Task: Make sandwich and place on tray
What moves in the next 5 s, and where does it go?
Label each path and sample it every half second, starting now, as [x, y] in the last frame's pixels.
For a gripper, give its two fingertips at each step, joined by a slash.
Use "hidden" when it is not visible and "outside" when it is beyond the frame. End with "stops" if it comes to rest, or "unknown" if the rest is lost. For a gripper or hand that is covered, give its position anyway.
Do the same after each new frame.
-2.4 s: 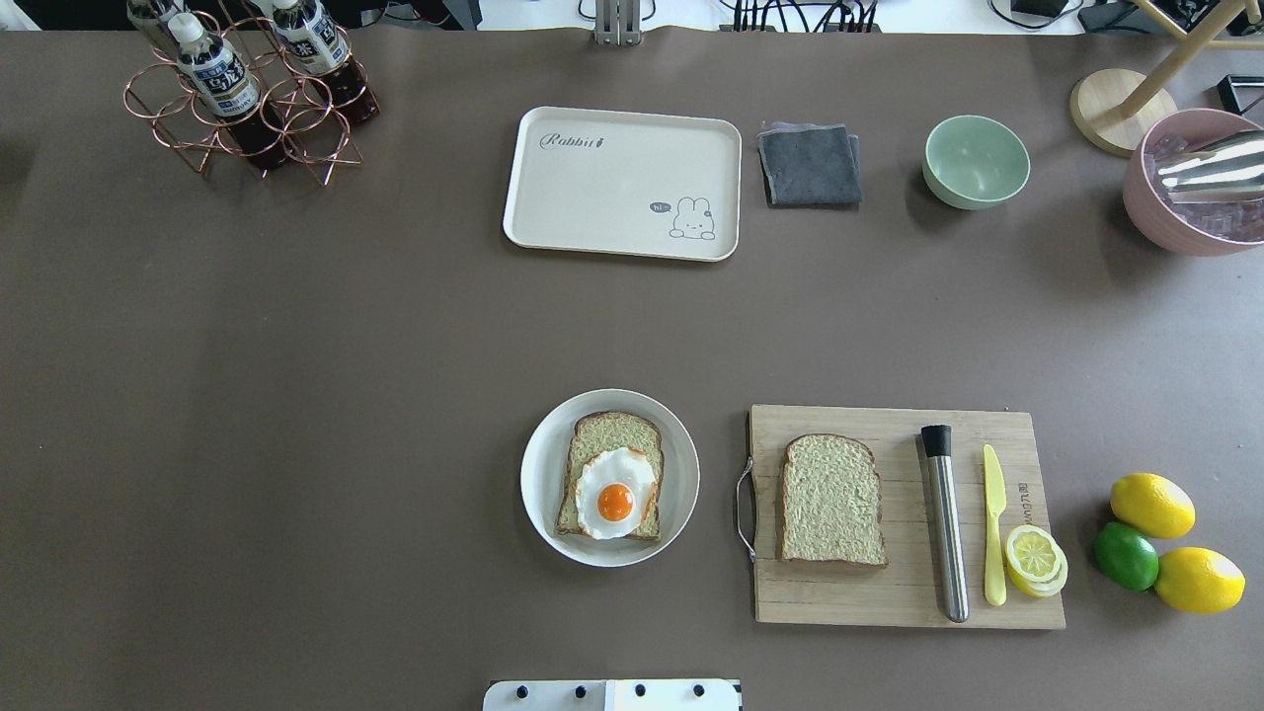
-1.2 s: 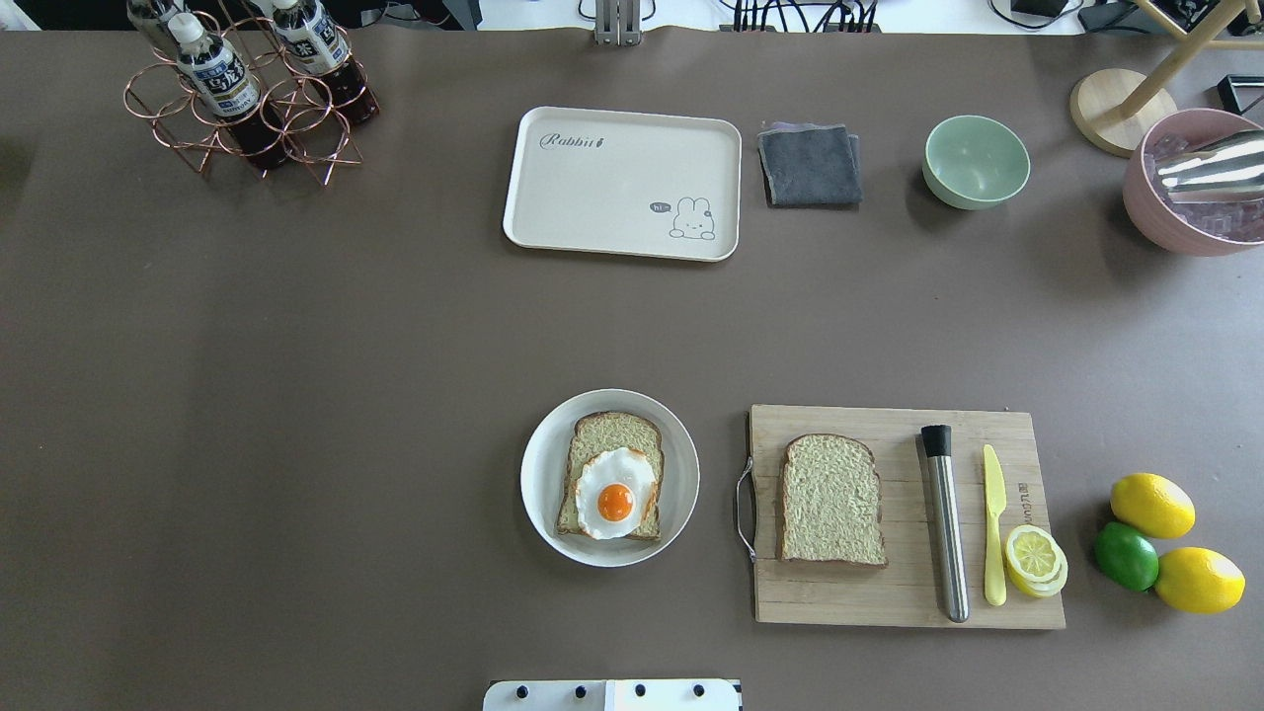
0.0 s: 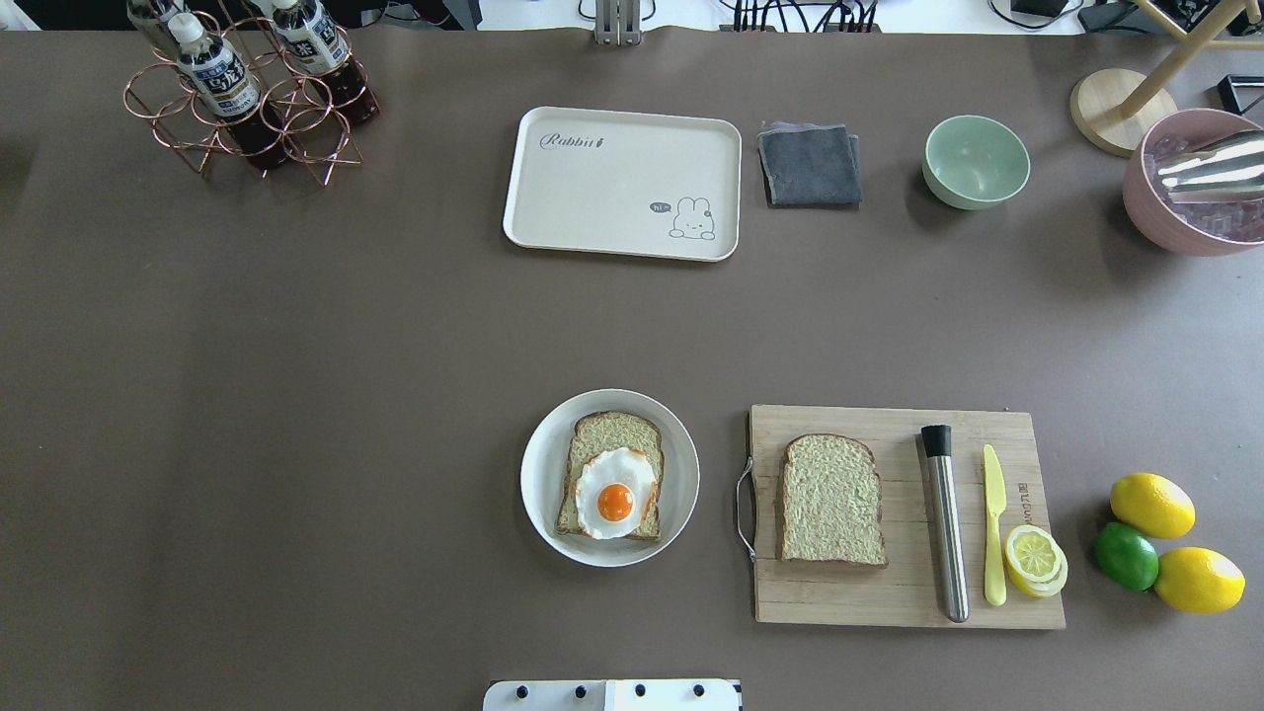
robot's right gripper: outside outside outside [1251, 290]/outside [1021, 335]/[1094, 341] [861, 405]/[934, 414] [832, 452]/[899, 462] [838, 475]/[896, 482] [841, 482]/[896, 488] [848, 483]/[871, 486] [850, 477]/[854, 478]

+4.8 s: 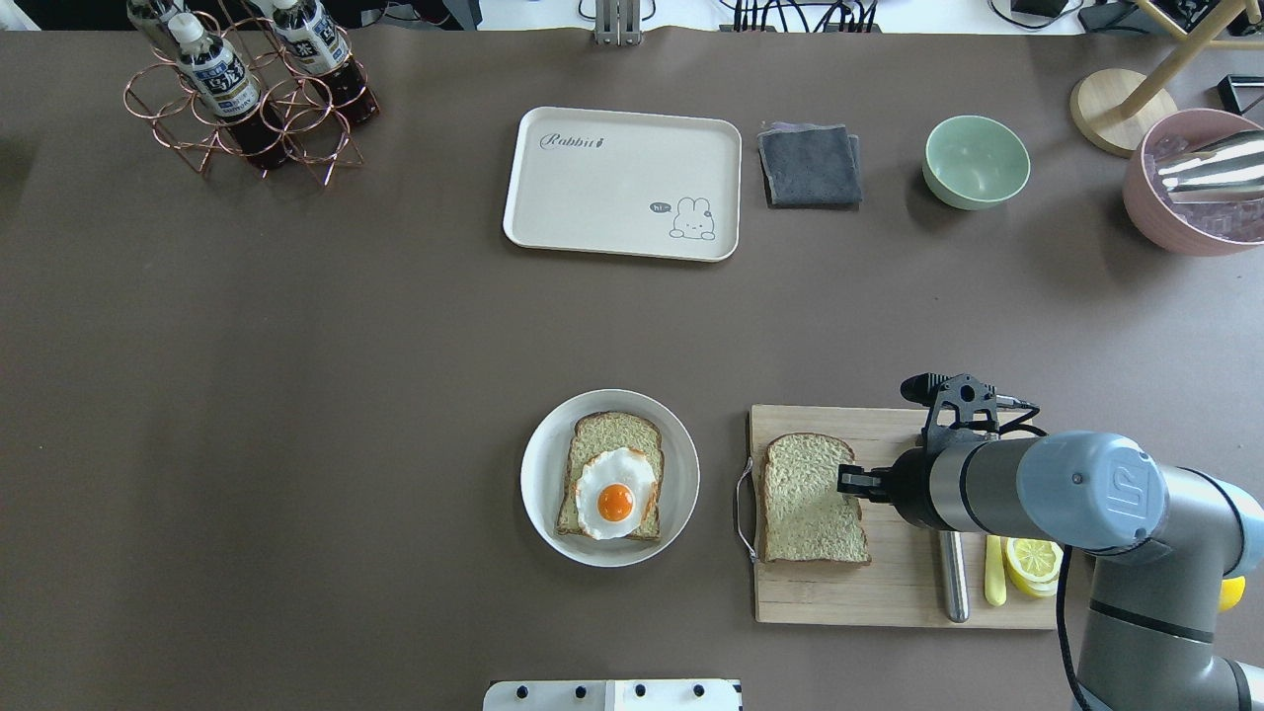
plain bread slice: [814, 500] [801, 485] [769, 437] [678, 460] [608, 479] stops
robot's right gripper: [852, 483]/[856, 483] [855, 446]/[859, 447] [804, 407]/[807, 408] [683, 444]/[687, 445] [644, 473]/[647, 473] [644, 475]/[647, 475] [651, 467]/[654, 468] [656, 466]/[659, 467] [653, 466]/[658, 467] [629, 455]/[680, 467] [661, 386]/[731, 410]

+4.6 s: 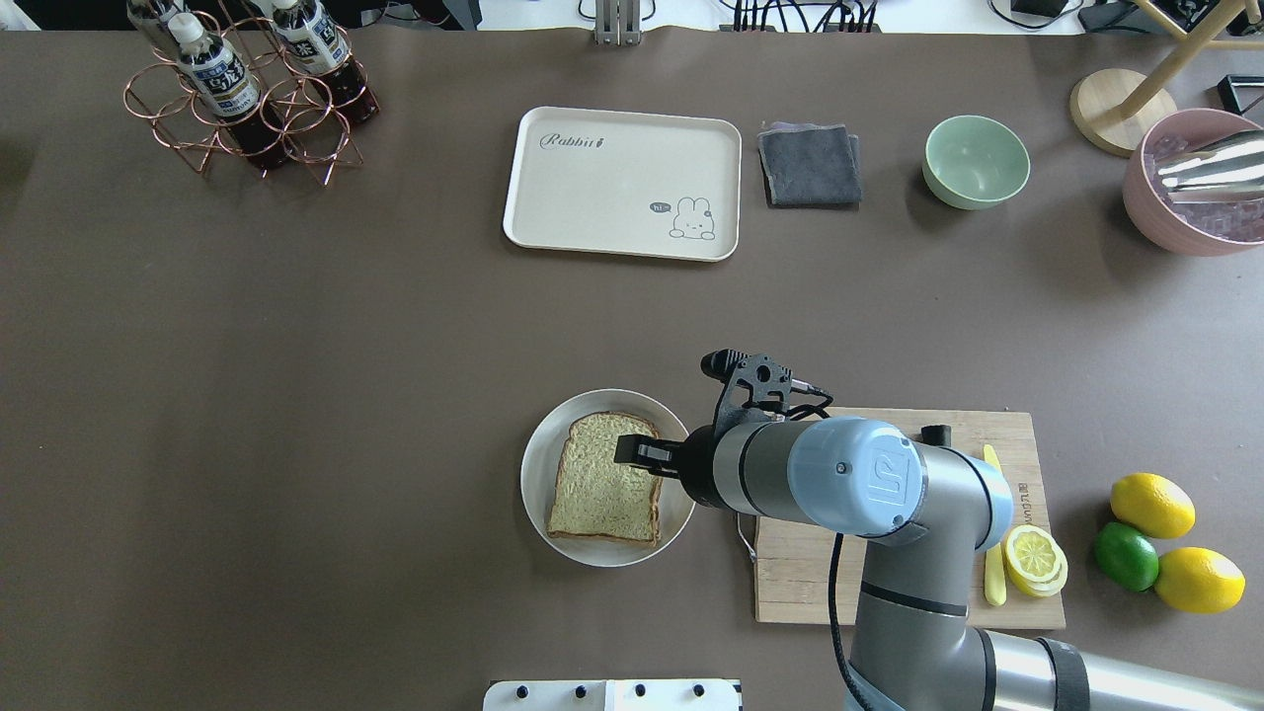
robot's left gripper: outside outside [50, 281]/[107, 278] [195, 303]/[255, 298] [323, 327]/[386, 321] [431, 380]/[498, 375] [471, 414]/[539, 412] [483, 442]/[551, 443] [493, 452]/[555, 455] [517, 459]/[548, 461] [525, 478]/[555, 480]
robot's right gripper: [627, 451]/[686, 465] [672, 373]/[743, 397] [795, 296]/[871, 315] [999, 287]/[1077, 292] [1234, 307]/outside outside outside stops

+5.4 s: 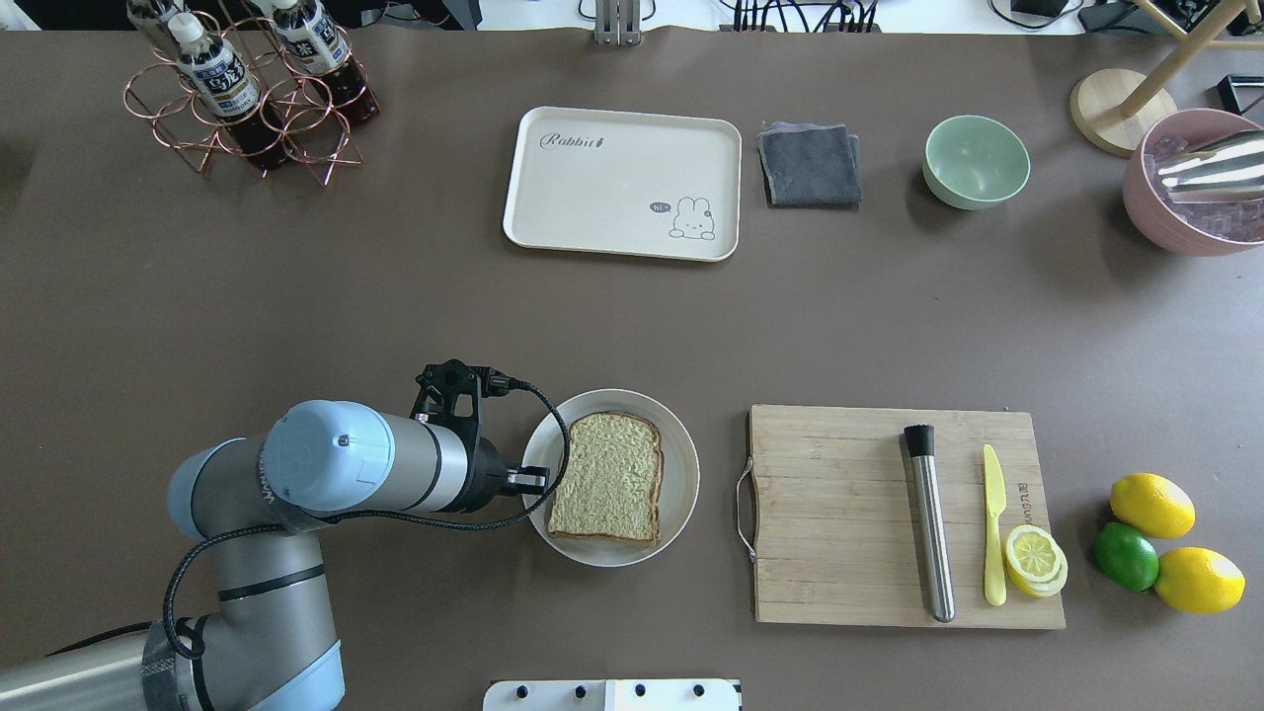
plain bread slice: [604, 478] [603, 489] [594, 452] [593, 347] [609, 223] [630, 163] [633, 150] [639, 152] [643, 161] stops
white round plate: [610, 478] [609, 487] [600, 448] [597, 346] [613, 226] [632, 167] [633, 153] [637, 155] [643, 165] stops
bread slice with fried egg: [612, 478] [611, 487] [602, 449] [599, 350] [613, 230] [632, 171] [635, 157] [641, 159] [645, 167] stops
robot's left gripper: [531, 482]/[548, 484] [536, 485]/[538, 485] [528, 463]/[530, 463] [519, 353]/[522, 353] [532, 228]/[534, 227] [556, 169]/[558, 168] [562, 157]/[564, 157] [572, 171]/[574, 170] [562, 170]/[578, 166] [493, 154]/[551, 140] [373, 217]/[443, 203]

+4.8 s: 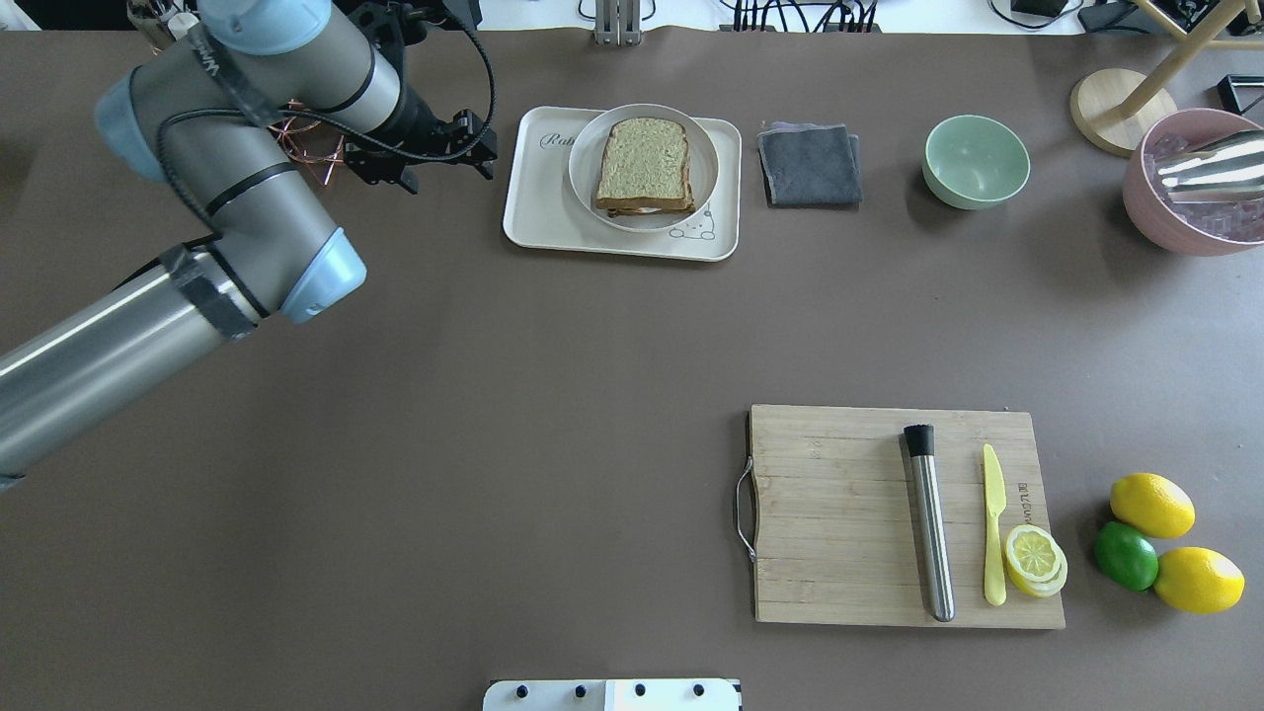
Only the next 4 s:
robot's left gripper: [423, 187]/[491, 172] [168, 273]/[240, 279] outside outside outside stops

